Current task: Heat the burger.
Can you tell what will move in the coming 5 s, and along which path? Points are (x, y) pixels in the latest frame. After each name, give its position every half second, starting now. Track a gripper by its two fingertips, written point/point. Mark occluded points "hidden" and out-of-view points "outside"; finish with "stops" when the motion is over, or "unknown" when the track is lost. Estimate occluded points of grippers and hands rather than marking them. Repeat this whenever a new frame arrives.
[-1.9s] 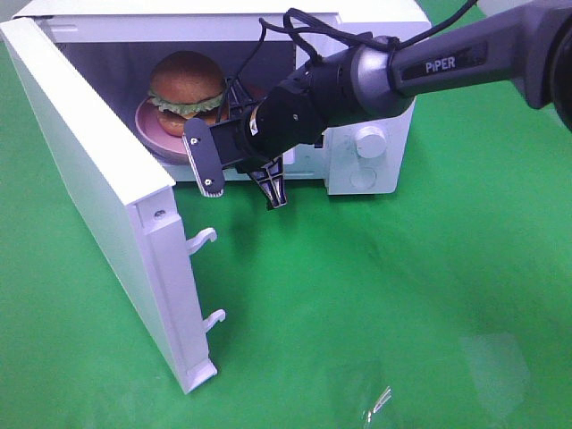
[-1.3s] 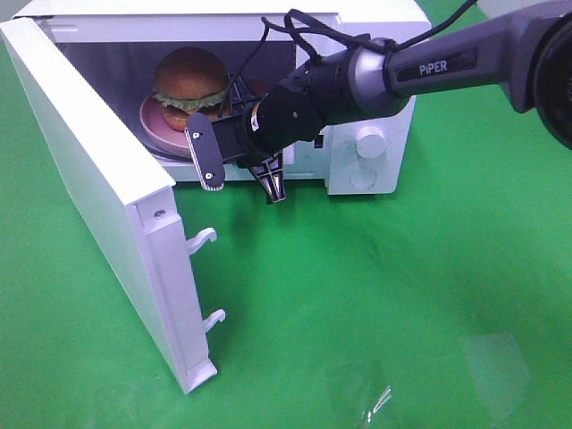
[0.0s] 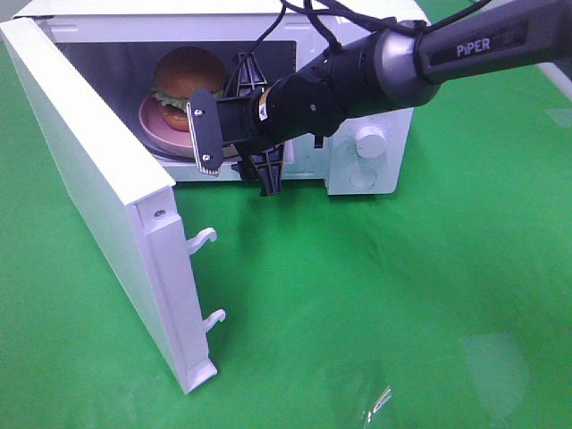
right gripper: (236, 95)/(244, 166) (255, 92)/(261, 177) (288, 93)/(278, 188) (338, 97)/(296, 190) (385, 100)/(338, 189) (455, 120)/(399, 216) (541, 150)/(461, 244) outside outside outside outside

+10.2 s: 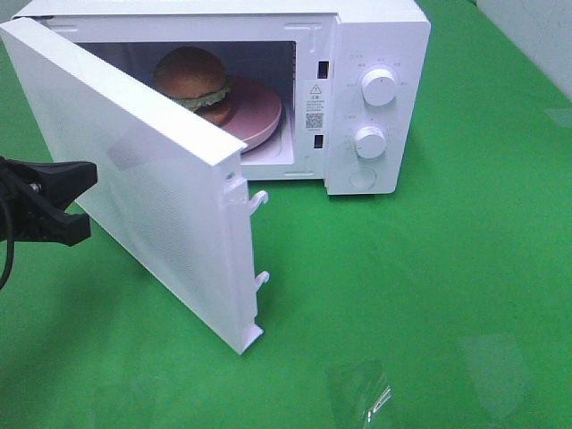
white microwave door: (138, 174) (172, 148) (183, 130) (184, 118) (184, 112) stops
left gripper: (95, 173)/(88, 227) (144, 150)/(144, 198) (193, 134)/(202, 176) (235, 121)/(251, 156) (271, 118)/(289, 152) (289, 120)/(307, 153) (290, 128)/(313, 157) (297, 168)/(317, 197) (291, 219)/(290, 256) (176, 209)/(173, 266) (90, 195)/(89, 264)

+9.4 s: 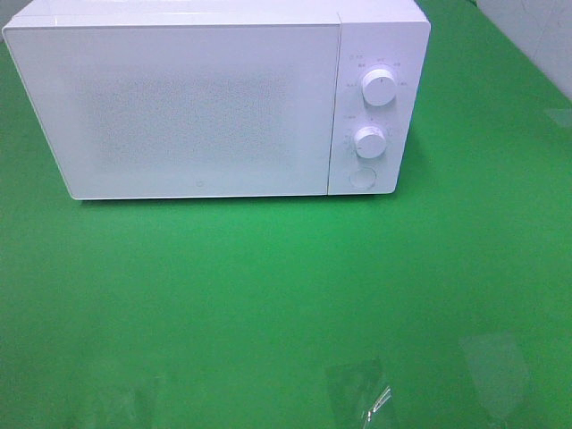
right gripper: outside outside outside outside (486, 152)/(494, 110) (448, 156)/(476, 127) (403, 160)/(454, 147) (372, 160)/(437, 158) (366, 147)/(426, 146) (358, 137)/(416, 137) (348, 138)/(406, 138)

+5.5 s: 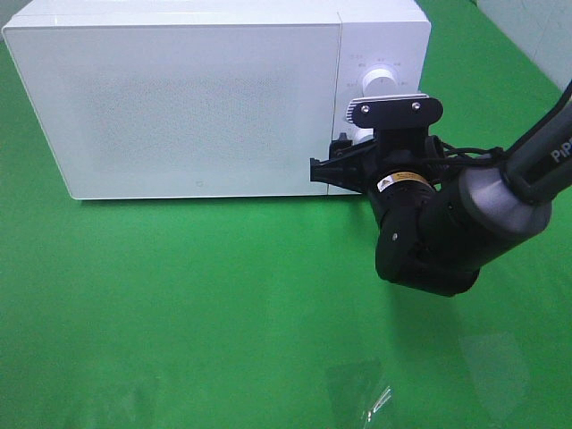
right gripper: (341, 139)/(399, 139) (333, 144)/(394, 143) (338, 142)/(393, 140) (349, 141)/(387, 141) (357, 136)/(381, 147) (365, 128)/(373, 156) (361, 122)/(373, 161) (354, 117)/(374, 165) (351, 114)/(381, 170) (339, 129)/(371, 155) (320, 164)/(338, 120)

